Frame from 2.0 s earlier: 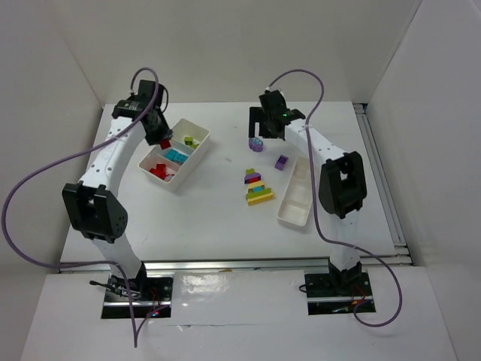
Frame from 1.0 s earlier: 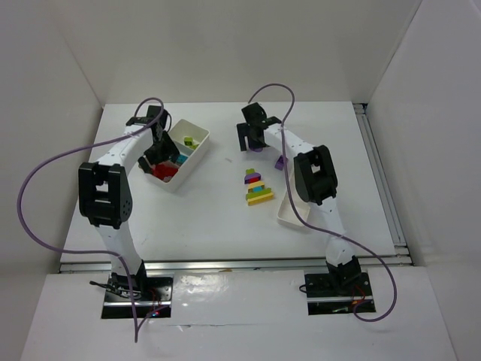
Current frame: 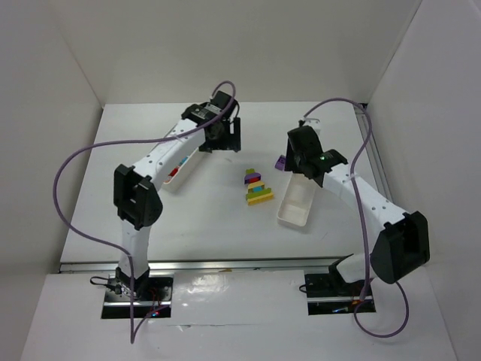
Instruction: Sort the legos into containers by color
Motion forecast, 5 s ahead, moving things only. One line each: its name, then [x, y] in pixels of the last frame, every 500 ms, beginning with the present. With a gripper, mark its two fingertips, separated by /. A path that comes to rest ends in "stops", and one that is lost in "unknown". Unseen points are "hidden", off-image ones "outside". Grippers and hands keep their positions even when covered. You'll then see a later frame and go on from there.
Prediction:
purple rectangular lego: [281, 162] [281, 162] [281, 162] [281, 162] [281, 162] [280, 164] hidden hidden [298, 183] stops
robot's left gripper: [212, 151]/[235, 150] [231, 174]/[252, 176] [238, 173]/[259, 175] [223, 169]/[244, 169] [214, 160]/[235, 159] [213, 160]/[234, 158] [210, 159]/[231, 157] [211, 160]/[232, 159] [213, 162]/[233, 160] stops
robot's right gripper: [291, 164]/[303, 165] [294, 183]/[310, 184] [294, 182]/[315, 184] [275, 154]/[294, 156] [270, 160]/[287, 163] [273, 164]/[287, 167] [283, 160]/[291, 162] [298, 175]/[307, 178] [291, 181]/[306, 185] [298, 183]/[307, 186] [296, 183]/[301, 184]

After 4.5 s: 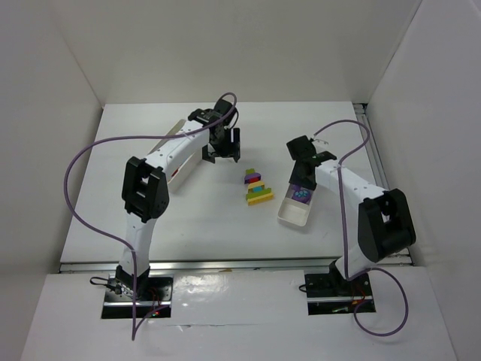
small lime green lego: [250, 172] [250, 172] [250, 172] [250, 172] [250, 172] [249, 172] [247, 175] [240, 181] [238, 185] [236, 189] [236, 190]
purple curved lego: [253, 177] [253, 177] [253, 177] [253, 177] [252, 177] [252, 178] [250, 180] [244, 185] [243, 188] [242, 192] [242, 193]
small red lego: [254, 180] [254, 180] [254, 180] [254, 180] [254, 181] [254, 182] [252, 184] [247, 188] [247, 191] stops
yellow curved lego: [256, 185] [256, 185] [256, 185] [256, 185] [256, 185] [255, 186] [255, 188] [252, 191] [252, 193] stops
robot's left gripper: [215, 162]/[236, 161] [215, 162]/[236, 161] [216, 162]/[236, 161] [222, 160]/[243, 160] [239, 172]/[258, 172] [243, 173]/[255, 173] [232, 177]/[252, 175] [223, 167]/[242, 161] [227, 183]/[246, 175] [232, 188]/[246, 180] [226, 184]/[244, 176]
robot's right gripper: [298, 183]/[307, 186] [296, 183]/[301, 184] [297, 186]/[297, 186] [302, 173]/[303, 173] [294, 160]/[310, 166] [292, 162]/[309, 166] [292, 163]/[308, 167] [293, 163]/[309, 167] [292, 164]/[308, 168] [292, 167]/[309, 170] [289, 169]/[306, 171]

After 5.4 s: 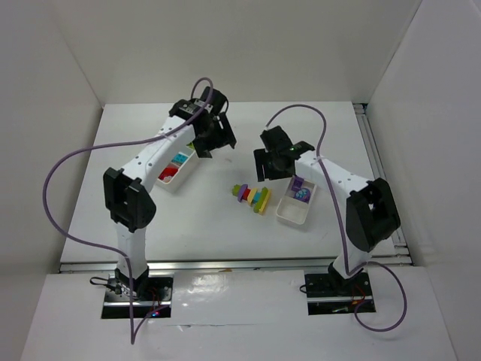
small lime green lego: [236, 190] [236, 190] [236, 189] [237, 169] [239, 168] [239, 169] [239, 169] [241, 164] [243, 151] [241, 155] [241, 157]
purple curved lego: [242, 193] [242, 193] hidden [237, 174] [240, 174] [240, 174] [240, 175] [241, 169] [244, 157] [242, 161] [242, 164]
small red lego: [247, 195] [247, 195] hidden hidden [241, 178] [241, 178] [240, 178] [241, 173] [251, 167] [272, 184] [277, 189]
yellow curved lego: [252, 196] [252, 196] [249, 197] hidden [242, 182] [242, 182] [241, 183] [241, 178] [249, 170] [269, 181] [274, 184]
small turquoise lego: [256, 198] [256, 198] hidden hidden [243, 187] [243, 187] [241, 187] [241, 183] [240, 175] [237, 185] [237, 187]
long lime green lego: [260, 200] [260, 200] [256, 201] [241, 192] [243, 191] [243, 191] [242, 192] [241, 188] [240, 180] [236, 189] [235, 192]
long yellow lego: [265, 202] [265, 202] [261, 203] [244, 198] [245, 196] [245, 196] [243, 198] [242, 194] [239, 185] [235, 195] [234, 197]
robot's left gripper: [211, 156]/[231, 147] [200, 152]/[220, 144] [197, 153]/[217, 145] [196, 157]/[216, 150] [222, 167]/[242, 164] [229, 170]/[246, 169] [234, 172]/[243, 172] [238, 167]/[246, 167] [243, 153]/[251, 152] [240, 158]/[249, 157] [242, 160]/[250, 158]
robot's right gripper: [261, 179]/[277, 176] [248, 203]/[266, 199] [244, 215]/[263, 209] [236, 206]/[254, 200] [263, 172]/[284, 171] [270, 168]/[292, 169] [276, 167]/[297, 168] [274, 170]/[294, 171] [249, 171]/[268, 170] [248, 165]/[266, 165] [241, 159]/[254, 162]

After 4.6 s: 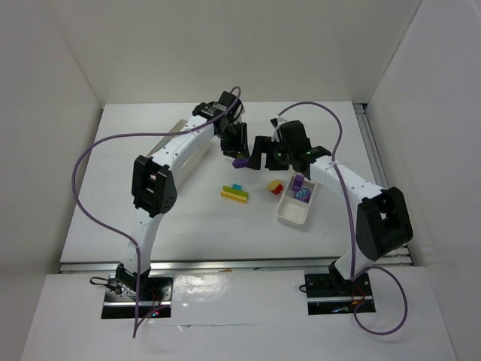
small lime green lego: [240, 156] [241, 157] [241, 154] [242, 154] [238, 149] [203, 134] [191, 138] [195, 144] hidden hidden hidden
purple curved lego: [241, 162] [243, 164] [243, 161] [243, 160] [251, 162] [257, 165] [262, 167] [282, 160] hidden hidden [293, 190]
robot's left gripper: [240, 159]/[249, 157] [242, 160]/[250, 158] [243, 156]/[251, 154] [241, 155]/[248, 153] [234, 149]/[242, 146] [198, 128]/[206, 126] [186, 138]/[196, 134] [188, 136]/[206, 131] [230, 162]/[248, 165] [226, 162]/[244, 164] [226, 162]/[244, 164]
robot's right gripper: [248, 165]/[266, 165] [241, 160]/[253, 163] [242, 157]/[252, 161] [242, 158]/[248, 161] [251, 161]/[258, 163] [258, 168]/[266, 169] [260, 167]/[267, 168] [277, 161]/[285, 163] [303, 168]/[312, 171] [294, 185]/[302, 188] [290, 186]/[305, 192]

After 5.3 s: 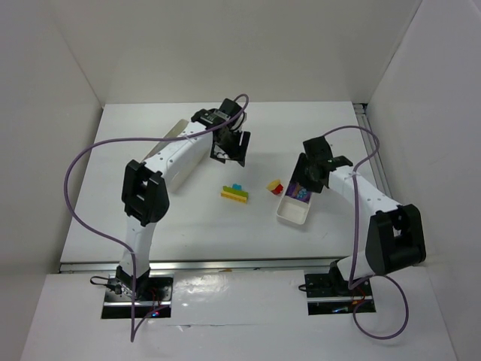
small turquoise lego: [237, 187] [237, 187] [233, 189] [231, 180] [231, 170] [233, 165] [234, 162] [232, 160] [208, 151] [168, 140] [165, 150]
long lime green lego: [235, 192] [235, 192] [233, 194] [231, 185] [232, 175] [234, 170] [236, 168] [241, 172] [248, 177] [250, 175] [250, 173]
long yellow lego: [234, 197] [234, 197] [233, 200] [231, 191] [233, 181] [236, 176] [237, 173] [243, 177] [250, 181] [252, 180] [252, 177]
robot's left gripper: [225, 162]/[243, 165] [230, 183]/[248, 189] [228, 186]/[240, 191] [228, 185]/[235, 187] [229, 165]/[236, 166] [235, 166]/[241, 166] [235, 161]/[242, 161] [232, 161]/[239, 160] [215, 147]/[222, 146] [165, 137]/[171, 135] [161, 146]/[182, 140]
robot's right gripper: [294, 183]/[307, 188] [298, 164]/[312, 170] [297, 165]/[312, 170] [295, 166]/[310, 171] [256, 172]/[275, 173] [237, 168]/[252, 169] [237, 167]/[245, 169] [242, 173]/[248, 174] [249, 177]/[256, 178] [250, 176]/[257, 177] [250, 173]/[257, 174]

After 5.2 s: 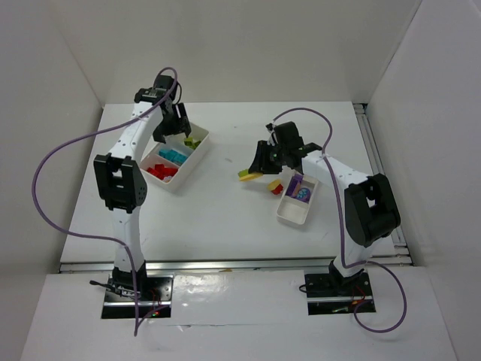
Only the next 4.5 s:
long lime green lego: [250, 171] [241, 171] [237, 178] [236, 188] [237, 188] [237, 186] [239, 185] [238, 182] [232, 168] [225, 148]
long yellow lego: [252, 176] [244, 175] [240, 182] [240, 192] [240, 191] [240, 189] [242, 189] [241, 185] [236, 171] [228, 151]
robot's left gripper: [166, 142]/[186, 136] [210, 159]/[226, 156] [201, 153]/[216, 152] [208, 164]/[222, 164] [228, 185]/[236, 188] [227, 191]/[231, 191] [230, 192]/[232, 191] [232, 189]/[233, 189] [219, 181]/[222, 179] [219, 160]/[221, 157]
robot's right gripper: [250, 171]/[257, 172] [242, 169]/[248, 170] [241, 178]/[246, 178] [239, 185]/[242, 185] [240, 183]/[241, 183] [241, 181]/[243, 182] [242, 181]/[243, 182] [240, 179]/[247, 182] [244, 157]/[254, 162] [236, 143]/[245, 149]

